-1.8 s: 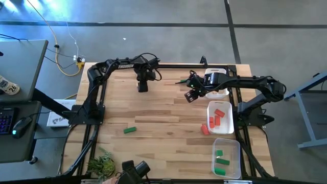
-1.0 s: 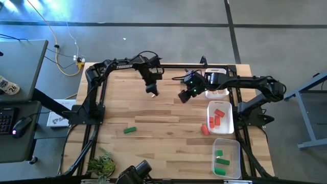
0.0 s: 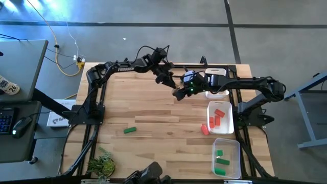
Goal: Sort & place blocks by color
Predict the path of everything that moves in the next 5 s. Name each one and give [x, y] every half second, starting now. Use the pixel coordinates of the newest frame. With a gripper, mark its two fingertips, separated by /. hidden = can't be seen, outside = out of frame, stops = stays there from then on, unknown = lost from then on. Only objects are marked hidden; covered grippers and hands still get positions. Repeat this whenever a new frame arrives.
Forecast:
plain wooden block: [176, 88] [178, 87] [180, 85] [182, 83] hidden hidden hidden hidden [212, 82] stops
robot's left gripper: [177, 88]/[176, 89] [178, 88]/[177, 88] [179, 87]/[178, 87] [180, 84]/[180, 86] [179, 75]/[179, 76] [179, 69]/[181, 71] [172, 65]/[175, 67] [166, 56]/[169, 58] [153, 59]/[156, 62] [148, 66]/[152, 69] [148, 66]/[152, 69]
robot's right gripper: [173, 94]/[178, 92] [171, 90]/[176, 88] [172, 91]/[175, 90] [176, 92]/[179, 91] [194, 93]/[197, 91] [211, 84]/[215, 83] [216, 84]/[220, 83] [216, 85]/[220, 82] [212, 83]/[217, 80] [191, 71]/[195, 69] [183, 71]/[185, 66]

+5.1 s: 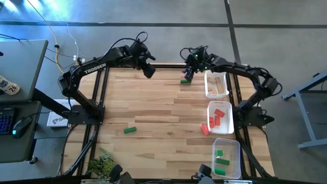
robot's right gripper: [182, 72]/[185, 67] [181, 78]/[182, 73] [183, 83]/[184, 78] [184, 84]/[185, 80] [187, 84]/[187, 84] [187, 89]/[187, 88] [195, 101]/[196, 100] [204, 118]/[205, 118] [219, 139]/[220, 138] [223, 154]/[224, 154] [225, 159]/[227, 159]

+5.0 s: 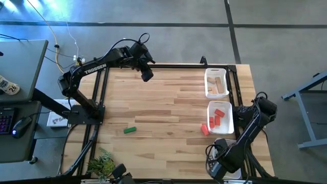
robot's right gripper: [224, 159]/[226, 158] [222, 159]/[228, 158] [202, 145]/[208, 144] [189, 132]/[194, 131] [194, 127]/[200, 126] [199, 130]/[204, 129] [202, 130]/[207, 129] [203, 131]/[207, 130] [203, 131]/[206, 130] [195, 122]/[197, 121] [208, 110]/[211, 108]

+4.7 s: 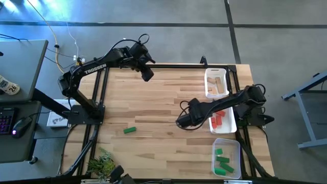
green block: [130, 130] [130, 130] [130, 130] [130, 130] hidden hidden hidden hidden hidden hidden [162, 112]
robot's left gripper: [148, 68]/[150, 72] [144, 71]/[148, 75] [138, 89]/[141, 93] [136, 110]/[137, 115] [132, 125]/[132, 131] [132, 128]/[133, 133] [130, 127]/[131, 132] [129, 127]/[130, 132] [129, 129]/[130, 131] [143, 123]/[143, 126] [161, 113]/[161, 115]
robot's right gripper: [201, 112]/[204, 110] [216, 111]/[219, 110] [219, 115]/[225, 113] [216, 107]/[221, 104] [215, 97]/[221, 94] [215, 98]/[220, 94] [215, 98]/[220, 95] [214, 99]/[220, 95] [211, 99]/[216, 96] [200, 103]/[205, 101] [186, 103]/[190, 103]

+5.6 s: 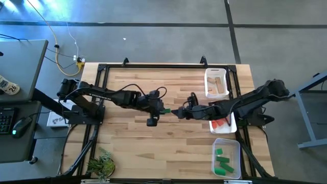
green block: [166, 111] [167, 111] [167, 116] [168, 120] [171, 125] [182, 133] [193, 138] [207, 138] [223, 139] [232, 149] [228, 154]
robot's left gripper: [165, 110]/[164, 112] [165, 111]/[164, 113] [165, 110]/[165, 112] [166, 108]/[166, 113] [164, 107]/[164, 113] [164, 107]/[163, 113] [163, 104]/[164, 110] [165, 100]/[167, 105] [164, 100]/[167, 104] [166, 103]/[169, 106] [168, 101]/[170, 104]
robot's right gripper: [172, 111]/[175, 111] [166, 111]/[169, 111] [166, 111]/[168, 111] [168, 111]/[169, 111] [172, 127]/[173, 126] [182, 138]/[183, 138] [194, 138]/[194, 138] [209, 137]/[210, 136] [225, 138]/[225, 137] [234, 148]/[235, 147] [232, 155]/[233, 152]

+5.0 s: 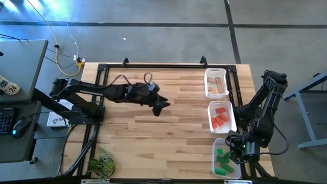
robot's left gripper: [168, 101]/[170, 104] [154, 93]/[155, 97] [134, 98]/[136, 103] [130, 102]/[131, 107] [131, 104]/[130, 109] [132, 103]/[132, 108] stops
robot's right gripper: [232, 155]/[233, 152] [226, 150]/[229, 146] [210, 119]/[212, 116] [206, 103]/[208, 100] [206, 99]/[208, 96] [209, 97]/[211, 94] [220, 98]/[220, 93] [231, 106]/[228, 98] [221, 115]/[218, 108] [211, 118]/[210, 112] [212, 121]/[210, 115]

